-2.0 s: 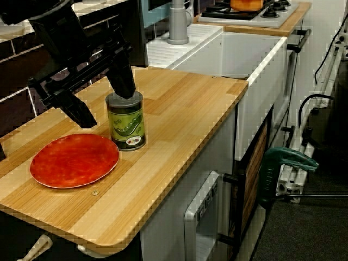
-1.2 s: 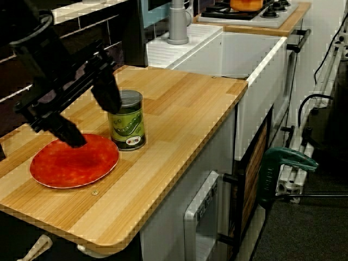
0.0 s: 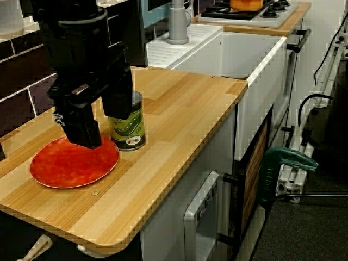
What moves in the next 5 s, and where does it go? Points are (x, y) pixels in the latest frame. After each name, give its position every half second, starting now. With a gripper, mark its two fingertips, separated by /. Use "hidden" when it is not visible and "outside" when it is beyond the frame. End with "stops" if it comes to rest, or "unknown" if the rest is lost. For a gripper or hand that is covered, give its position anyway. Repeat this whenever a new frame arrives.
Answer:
green can of peas: (126, 121) (126, 121) (126, 121) (126, 121) (131, 119) (136, 116) (144, 111) (149, 106) (151, 102) stops
black robot gripper: (93, 147)/(118, 118) (81, 142)/(106, 118) (73, 140)/(99, 117) (70, 141)/(99, 116) (82, 140)/(110, 117) (98, 138)/(125, 118) (117, 136)/(140, 115) (134, 132)/(153, 109) (146, 129)/(163, 105) (145, 125)/(167, 104) (143, 120)/(170, 102)

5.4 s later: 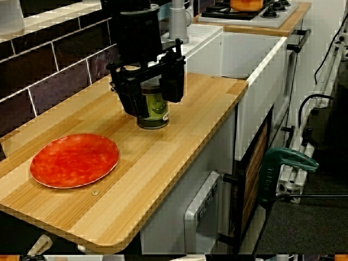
green can of peas: (151, 102) (151, 102) (152, 101) (153, 100) (157, 97) (163, 93) (169, 89) (174, 85) stops
black robot gripper: (142, 117)/(173, 101) (150, 112)/(183, 99) (152, 109)/(188, 97) (147, 106)/(185, 96) (148, 105)/(186, 96) (158, 107)/(196, 98) (167, 108)/(205, 100) (175, 109)/(212, 101) (177, 105)/(214, 97) (168, 105)/(205, 96) (151, 107)/(188, 96)

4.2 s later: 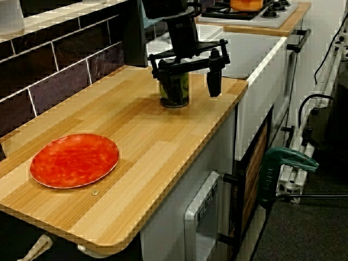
black robot gripper: (178, 104)/(215, 96) (161, 106)/(198, 96) (144, 108)/(181, 96) (157, 104)/(188, 90) (169, 101)/(195, 84) (178, 99)/(200, 82) (183, 100)/(205, 83) (185, 100)/(207, 84) (186, 99)/(209, 84) (186, 99)/(209, 86) (181, 102)/(207, 89)

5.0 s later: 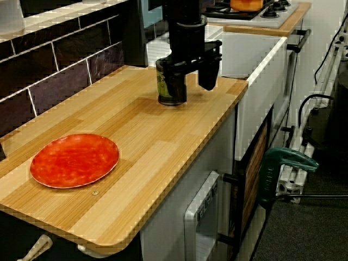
green can of peas: (171, 82) (171, 79) (170, 77) (169, 75) (169, 74) (166, 72) (162, 71) (157, 69) (147, 70) (145, 71) (142, 71)
black robot gripper: (181, 102)/(207, 89) (172, 101)/(200, 90) (169, 100)/(197, 89) (175, 101)/(199, 88) (180, 101)/(201, 87) (179, 96)/(197, 82) (174, 87)/(189, 73) (166, 79)/(178, 65) (155, 75)/(168, 61) (154, 74)/(167, 59) (153, 74)/(166, 57)

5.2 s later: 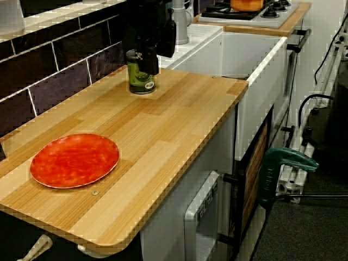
green can of peas: (141, 71) (141, 71) (141, 71) (141, 71) (142, 74) (143, 77) (144, 81) (146, 83) stops
black robot gripper: (153, 74)/(166, 57) (142, 59)/(155, 42) (130, 53)/(144, 37) (117, 63)/(134, 47) (120, 70)/(136, 52) (126, 77)/(140, 57) (132, 84)/(144, 61) (137, 75)/(150, 51) (138, 68)/(152, 44) (135, 66)/(150, 44) (134, 65)/(152, 45)

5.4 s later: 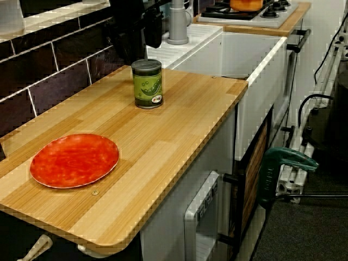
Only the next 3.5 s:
green can of peas: (147, 84) (147, 85) (147, 86) (145, 91) (143, 100) (141, 107) stops
black robot gripper: (134, 65)/(154, 47) (132, 73)/(156, 59) (129, 81)/(159, 70) (126, 87)/(159, 75) (122, 90)/(157, 75) (118, 93)/(153, 75) (111, 97)/(145, 75) (105, 100)/(136, 75)

